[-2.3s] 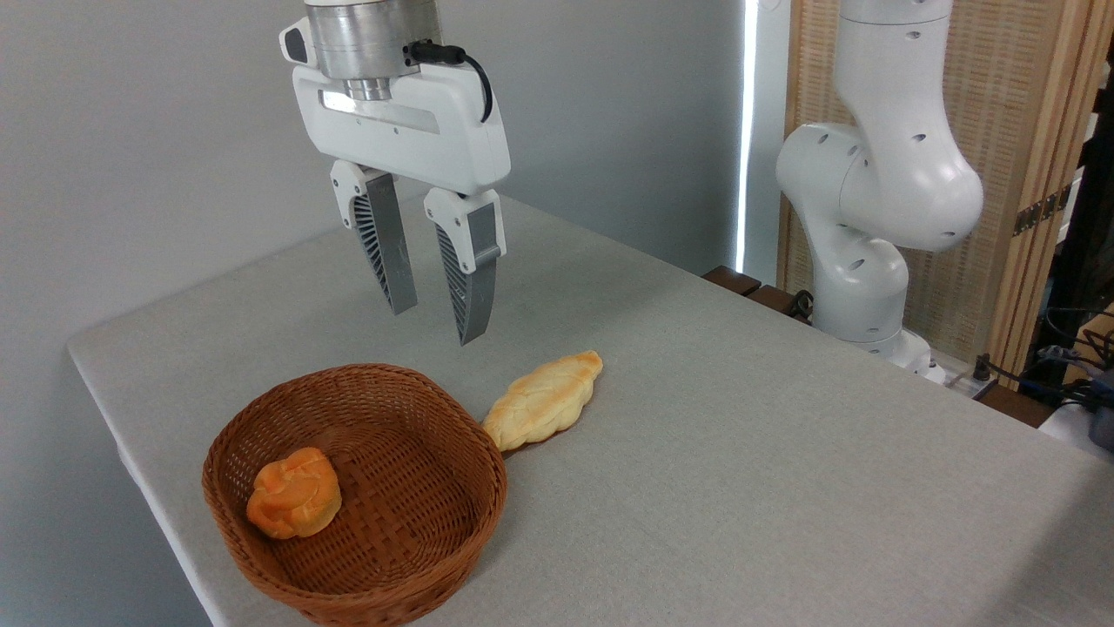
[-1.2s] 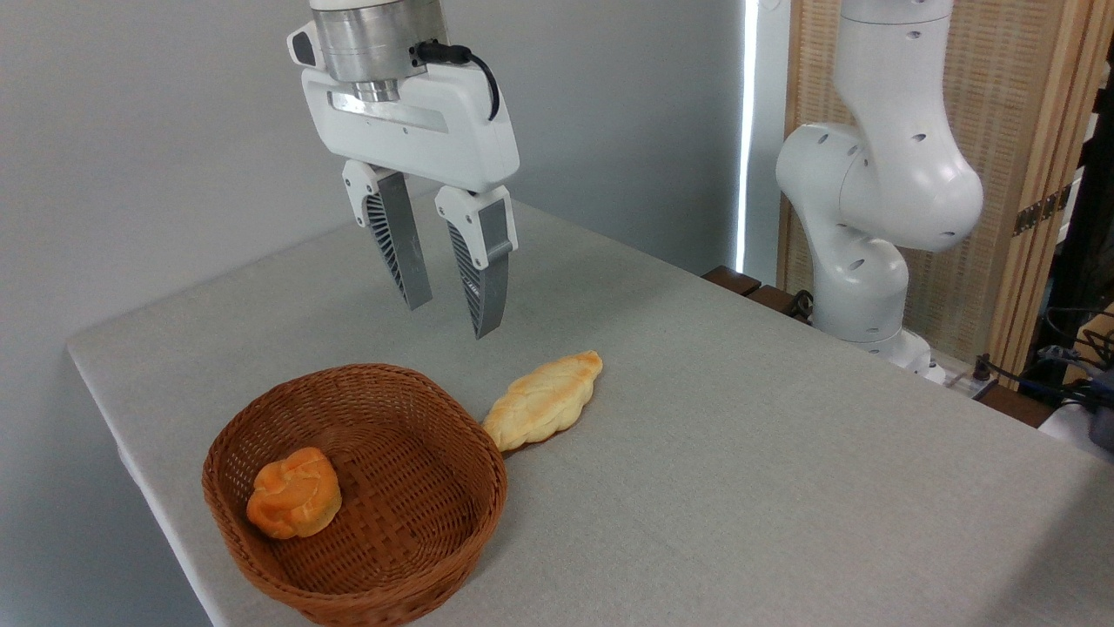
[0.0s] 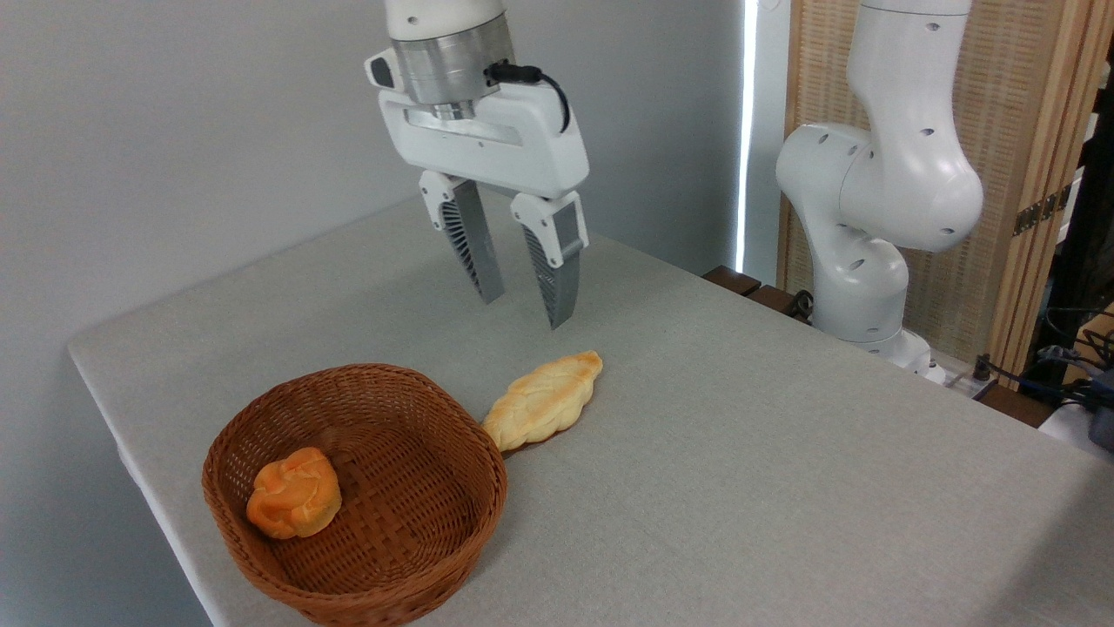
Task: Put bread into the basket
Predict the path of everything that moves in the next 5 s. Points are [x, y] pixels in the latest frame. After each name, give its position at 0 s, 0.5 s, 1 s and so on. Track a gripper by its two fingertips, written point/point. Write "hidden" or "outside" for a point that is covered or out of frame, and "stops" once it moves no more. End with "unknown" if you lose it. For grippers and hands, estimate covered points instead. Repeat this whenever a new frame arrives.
robot gripper: [494, 298]/[562, 324] [538, 293]/[602, 320] [578, 302]/[642, 330] [597, 309]/[660, 338] [589, 316]/[645, 347] [584, 339]/[637, 371] [568, 361]/[620, 395] [542, 372]/[592, 405] [526, 374]/[573, 409] [521, 373]/[567, 408] [522, 372]/[564, 406]

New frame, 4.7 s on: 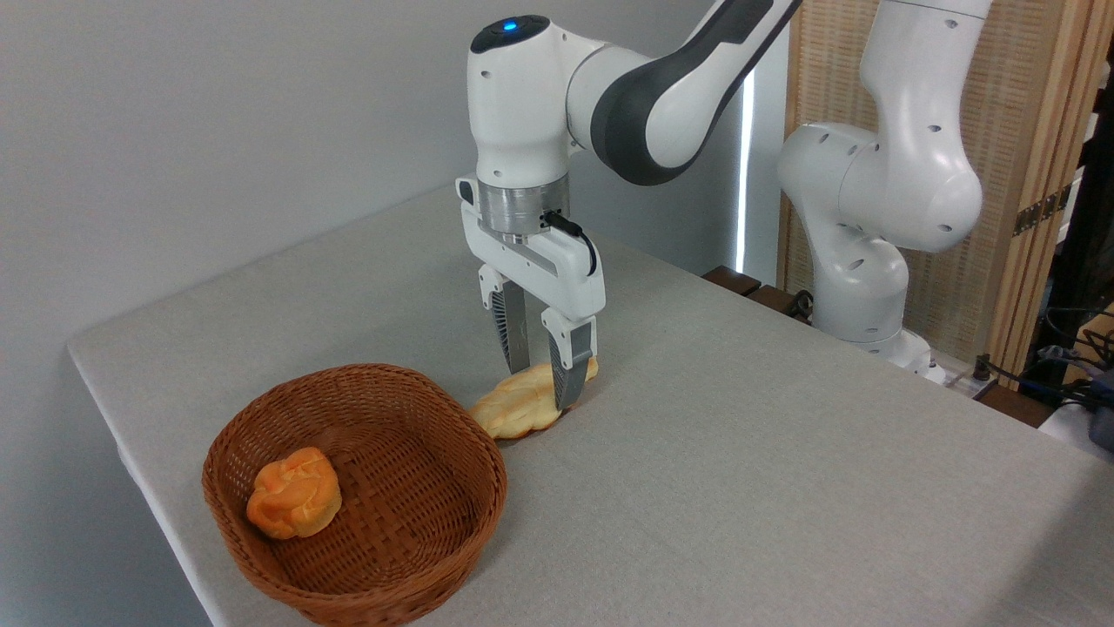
long pale braided bread: [533, 399] [530, 396] [528, 395] [526, 394] [531, 388] [537, 371] [535, 349] [489, 333] [392, 348] [333, 391] [310, 408]
robot gripper: [520, 373]/[566, 408] [523, 371]/[563, 405] [527, 374]/[559, 401] [528, 375]/[556, 397] [538, 368]/[564, 387] [548, 349]/[572, 366] [546, 325]/[571, 343] [504, 309]/[528, 329] [412, 322]/[436, 345] [355, 364]/[378, 388] [329, 378]/[356, 408]

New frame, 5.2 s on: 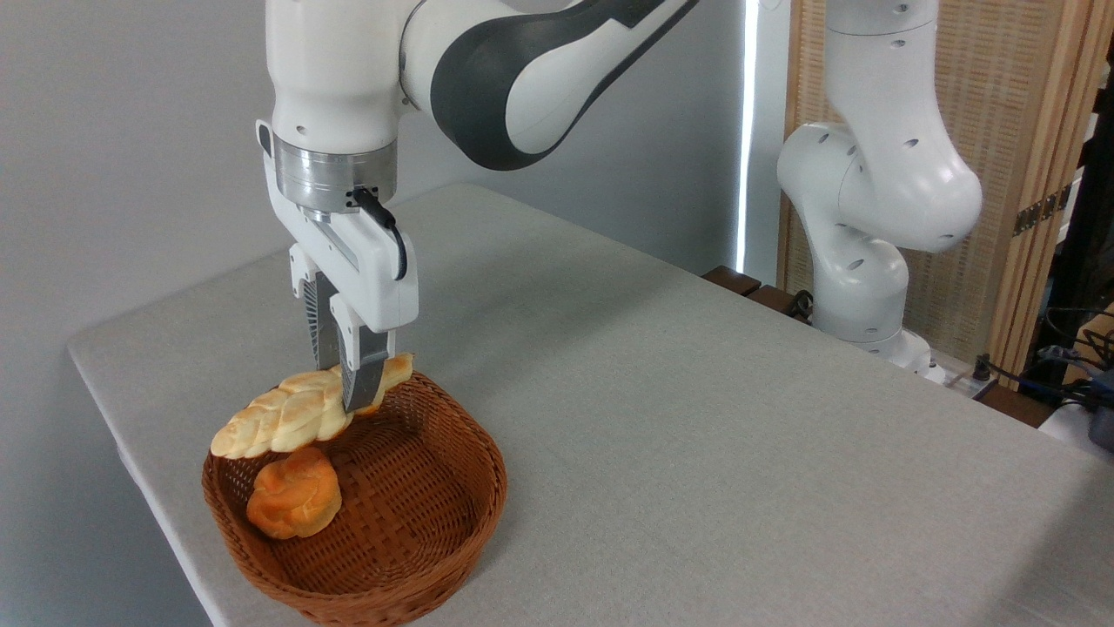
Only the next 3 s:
long pale braided bread: [310, 408] [356, 471] [367, 487] stops
robot gripper: [327, 376]/[357, 409] [320, 365]/[363, 418] [335, 301]/[386, 357] [400, 283]/[457, 332] [456, 282]/[517, 324] [427, 292]/[488, 334] [399, 301]/[460, 345]

